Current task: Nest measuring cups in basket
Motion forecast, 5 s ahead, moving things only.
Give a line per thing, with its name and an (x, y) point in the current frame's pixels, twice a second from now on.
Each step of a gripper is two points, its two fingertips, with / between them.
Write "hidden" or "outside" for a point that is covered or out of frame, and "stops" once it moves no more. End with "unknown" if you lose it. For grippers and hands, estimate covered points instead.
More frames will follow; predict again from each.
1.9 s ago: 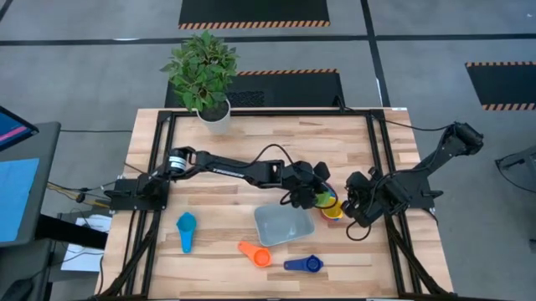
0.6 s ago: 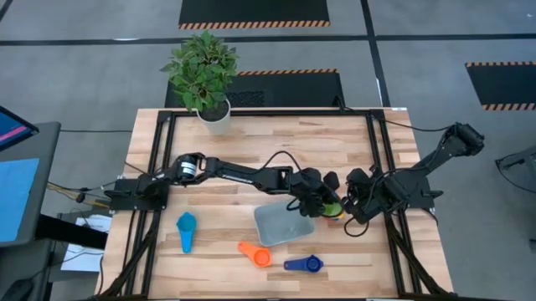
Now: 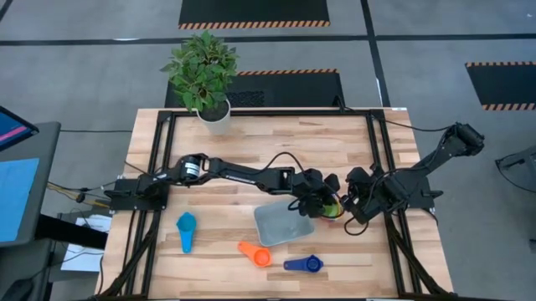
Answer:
robot's left gripper: (337, 204)/(336, 205) (338, 200)/(337, 200) (338, 198)/(334, 202) (338, 191)/(333, 195) (306, 166)/(302, 171) (254, 172)/(254, 176) (230, 177)/(230, 178) (233, 173)/(233, 173) (230, 172)/(230, 172) stops
robot's right gripper: (345, 180)/(346, 179) (346, 179)/(347, 178) (346, 179)/(347, 178) (347, 178)/(348, 177) (347, 183)/(348, 181) (336, 195)/(337, 194) (335, 205)/(336, 205) (333, 210)/(334, 209) (334, 213)/(335, 213) (327, 208)/(327, 207) (318, 211)/(318, 210)

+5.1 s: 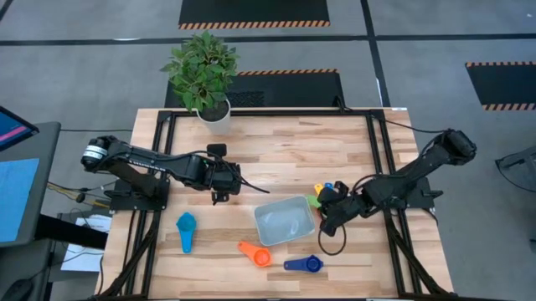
green measuring cup: (324, 206) hidden hidden (330, 203) (329, 201) (330, 201) (330, 201) (326, 198) (322, 195) (312, 186) (307, 182)
yellow measuring cup: (327, 202) (327, 202) (330, 202) (332, 202) (333, 201) (333, 201) (333, 201) (330, 198) (326, 195) (315, 186) (310, 182)
blue measuring cup: (330, 203) (330, 203) (332, 203) (334, 203) (335, 203) (335, 203) (336, 203) (333, 200) (329, 196) (319, 188) (312, 182)
red measuring cup: (328, 205) hidden hidden (332, 205) (332, 204) (332, 204) (332, 204) (329, 201) (326, 197) (316, 189) (310, 185)
robot's left gripper: (229, 169)/(229, 169) (230, 169)/(230, 169) (230, 169)/(230, 169) (233, 169)/(233, 169) (262, 162)/(262, 162) (289, 160)/(289, 160) (279, 160)/(279, 160) (276, 158)/(276, 158) (275, 158)/(275, 158) (275, 159)/(275, 159) (265, 164)/(265, 164)
robot's right gripper: (317, 211)/(317, 211) (311, 213)/(311, 213) (307, 203)/(307, 202) (313, 189)/(313, 188) (352, 182)/(353, 182) (360, 201)/(360, 200) (348, 208)/(349, 208) (345, 219)/(345, 218) (335, 212)/(336, 212) (323, 199)/(324, 198) (320, 208)/(321, 207)

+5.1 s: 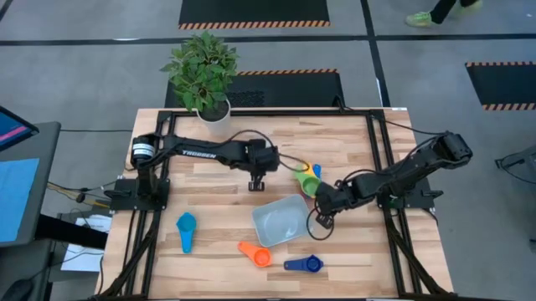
gray rectangular basket: (282, 221) (282, 221) (279, 221) (274, 222) (269, 222) stops
robot's left gripper: (264, 169)/(264, 169) (271, 203)/(271, 203) (270, 220)/(270, 220) (261, 219)/(261, 219) (261, 207)/(261, 207) (276, 199)/(276, 199) (288, 175)/(288, 175) (287, 178)/(287, 178) (291, 181)/(291, 181) (292, 181)/(292, 181) (296, 178)/(296, 178)
robot's right gripper: (320, 210)/(321, 209) (317, 208)/(317, 207) (311, 215)/(311, 214) (306, 224)/(306, 223) (301, 231)/(301, 230) (323, 208)/(323, 207) (340, 190)/(340, 189) (334, 181)/(335, 181) (328, 177)/(328, 177) (322, 175)/(322, 175) (318, 180)/(319, 179)

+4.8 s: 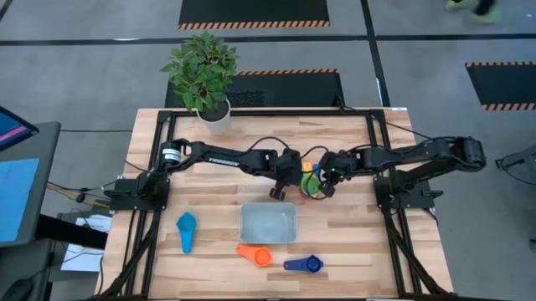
robot's left gripper: (295, 179)/(295, 179) (298, 178)/(298, 178) (301, 175)/(301, 175) (274, 157)/(274, 157) (229, 166)/(229, 166) (185, 195)/(185, 195) (180, 217)/(180, 217) (180, 217)/(183, 221) (180, 214)/(184, 219) (181, 217)/(185, 222) (183, 216)/(184, 216)
robot's right gripper: (321, 177)/(322, 176) (316, 181)/(316, 180) (313, 179)/(314, 178) (325, 176)/(325, 175) (339, 173)/(339, 172) stops

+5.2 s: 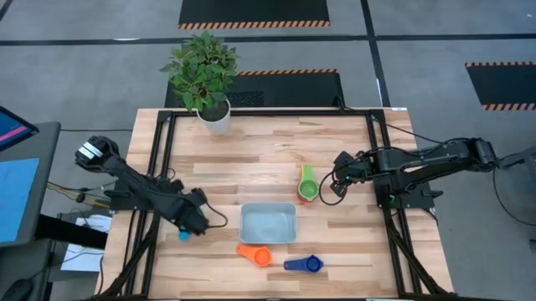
turquoise measuring cup: (188, 221) hidden (266, 161) (294, 164) (299, 178) (302, 182) (304, 184) stops
robot's left gripper: (188, 205)/(188, 205) (221, 168)/(221, 168) (272, 148)/(272, 148) (302, 155)/(302, 155) (311, 173)/(311, 173) (313, 179)/(313, 179) (312, 183)/(312, 183) (315, 181)/(313, 183) (313, 170)/(311, 174) (294, 189)/(294, 190) (293, 195)/(292, 195)
robot's right gripper: (337, 176)/(337, 175) (340, 176)/(341, 175) (341, 180)/(341, 180) (351, 186)/(351, 185) (362, 195)/(363, 194) (360, 199)/(361, 199) (360, 199)/(361, 198) (360, 199)/(361, 198) (361, 199)/(361, 198) (357, 195)/(357, 195) (345, 190)/(346, 190)

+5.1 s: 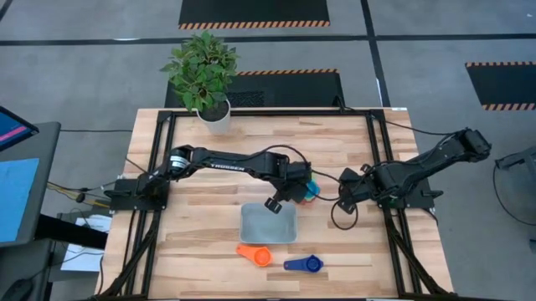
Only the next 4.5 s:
robot's left gripper: (293, 197)/(293, 197) (291, 192)/(291, 192) (294, 180)/(294, 180) (292, 179)/(292, 179) (295, 178)/(295, 178) (295, 170)/(295, 170) (267, 168)/(267, 168) (220, 172)/(220, 172) (204, 216)/(204, 216) (239, 235)/(239, 235)
robot's right gripper: (345, 190)/(346, 190) (346, 191)/(347, 190) (346, 191)/(347, 190) (346, 192)/(347, 191) (347, 193)/(347, 192) (347, 195)/(347, 195) (346, 199)/(346, 198) (350, 219)/(350, 219) (354, 231)/(354, 230) (326, 244)/(326, 242)

